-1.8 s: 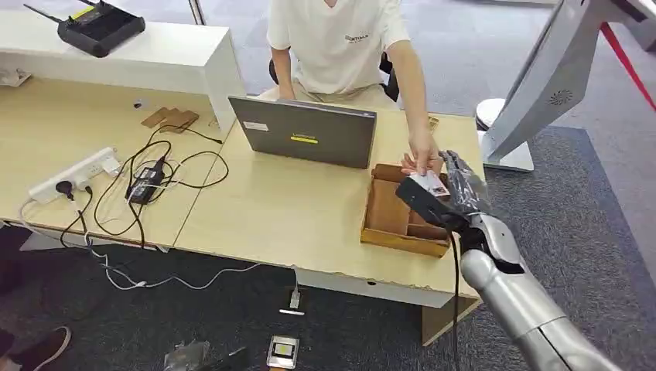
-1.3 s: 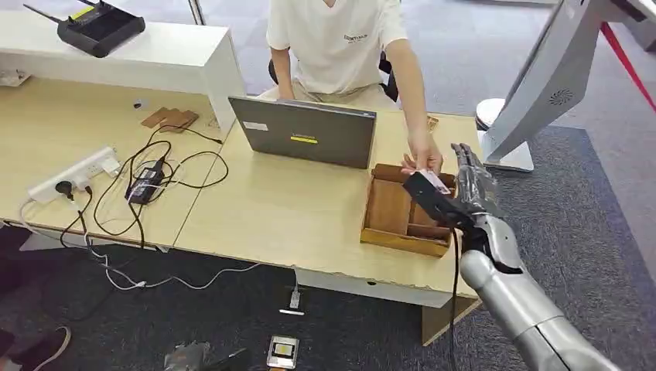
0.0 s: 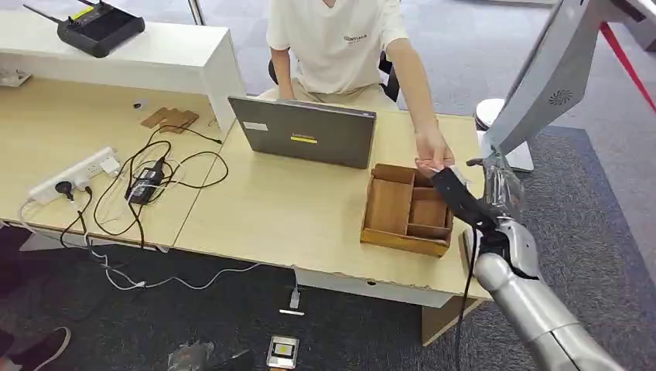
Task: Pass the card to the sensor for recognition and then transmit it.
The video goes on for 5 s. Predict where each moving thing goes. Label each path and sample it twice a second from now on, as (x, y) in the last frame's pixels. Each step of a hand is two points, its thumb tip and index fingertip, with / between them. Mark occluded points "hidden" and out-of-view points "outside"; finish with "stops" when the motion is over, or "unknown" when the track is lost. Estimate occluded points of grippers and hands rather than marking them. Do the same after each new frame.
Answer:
white ID card: (452, 176) (457, 178) (476, 178) (502, 176) hidden hidden hidden hidden hidden hidden hidden
right robot hand: (467, 163)/(489, 142) (465, 177)/(482, 159) (480, 180)/(490, 171) (502, 184)/(511, 176) (503, 198)/(511, 189) (503, 211)/(511, 202) (500, 223)/(508, 215) (498, 234)/(506, 225) (497, 236)/(505, 228) (486, 211)/(494, 202) (468, 170)/(476, 159)
left robot hand: (212, 356)/(207, 343) (212, 356)/(207, 343) (210, 358)/(205, 346) (206, 363)/(200, 351) (204, 365)/(197, 354) (201, 367)/(193, 356) (201, 367)/(193, 357) (200, 367)/(193, 357) (200, 367)/(193, 357) (204, 363)/(197, 352) (211, 357)/(205, 345)
human hand on the right: (439, 169)/(449, 172) (442, 167)/(450, 172) (401, 121)/(402, 127) (335, 62)/(329, 67) (333, 77)/(327, 82) (331, 92)/(326, 97) (331, 96)/(326, 101) (332, 96)/(328, 101) (366, 86)/(362, 93) (395, 92)/(395, 98) (417, 111)/(423, 114)
human hand on the left: (297, 106)/(292, 114) (297, 106)/(292, 114) (300, 104)/(296, 113) (307, 101)/(305, 110) (316, 98)/(313, 107) (325, 96)/(321, 104) (327, 96)/(323, 104) (327, 96)/(324, 104) (323, 99)/(320, 107) stops

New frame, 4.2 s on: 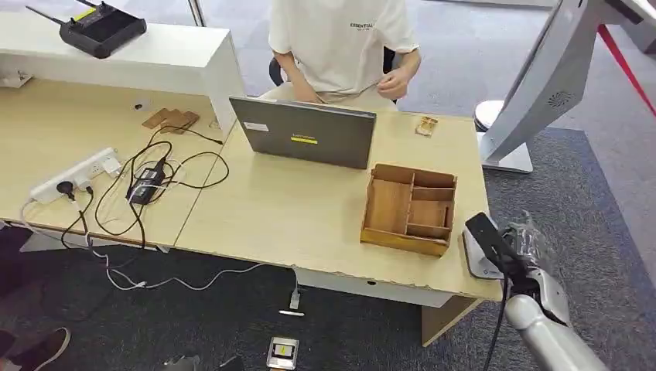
right robot hand: (497, 236)/(505, 228) (479, 195)/(487, 185) (461, 154)/(469, 142) (446, 127)/(458, 115) (446, 136)/(458, 105) (448, 167)/(457, 128) (435, 207)/(443, 170) (420, 219)/(429, 182) (424, 232)/(433, 198) (429, 242)/(439, 208) (438, 239)/(449, 203)
left robot hand: (200, 367)/(193, 357) (207, 361)/(201, 349) (214, 354)/(208, 342) (220, 349)/(215, 336) (220, 350)/(215, 338) (213, 355)/(207, 344) (206, 360)/(200, 348) stops
human hand on the right: (382, 81)/(378, 88) (404, 99)/(406, 104) (426, 118)/(434, 120) (432, 129)/(442, 132) (403, 121)/(411, 126) (384, 112)/(391, 118) (375, 107)/(386, 113) (332, 95)/(328, 102) (329, 96)/(324, 102) stops

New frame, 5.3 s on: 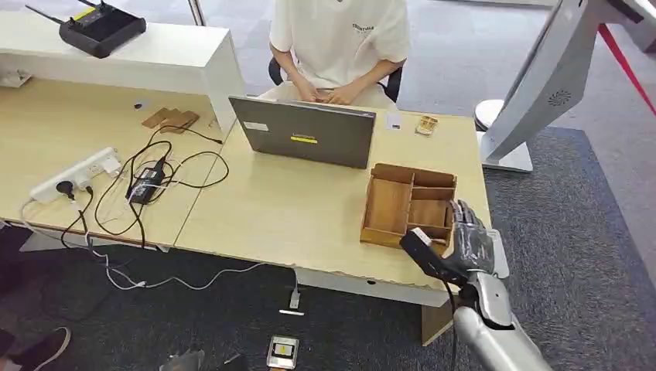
brown card: (429, 213) (429, 213) (429, 213) (430, 214) (430, 215) (432, 215) (444, 199) (451, 164) hidden hidden (410, 136)
right robot hand: (441, 240)/(451, 202) (439, 239)/(449, 205) (433, 234)/(444, 204) (429, 229)/(439, 205) (428, 229)/(439, 214) (429, 230)/(441, 218) (442, 200)/(451, 189) (448, 158)/(459, 142) (425, 130)/(435, 115) (415, 135)/(424, 104) (432, 130)/(436, 77)
left robot hand: (204, 362)/(198, 352) (205, 360)/(199, 350) (206, 359)/(201, 348) (207, 359)/(202, 347) (207, 359)/(202, 347) (208, 357)/(203, 345) (210, 355)/(205, 342) (215, 353)/(210, 339) (222, 344)/(217, 331) (226, 343)/(220, 330) (219, 349)/(213, 336)
human hand on the right: (327, 96)/(320, 101) (327, 96)/(320, 101) (327, 96)/(320, 101) (327, 96)/(321, 101) (328, 96)/(322, 101) (327, 96)/(321, 101) (329, 95)/(324, 101) (403, 127)/(407, 141) (402, 125)/(418, 131) (404, 128)/(414, 133) (402, 134)/(413, 141)

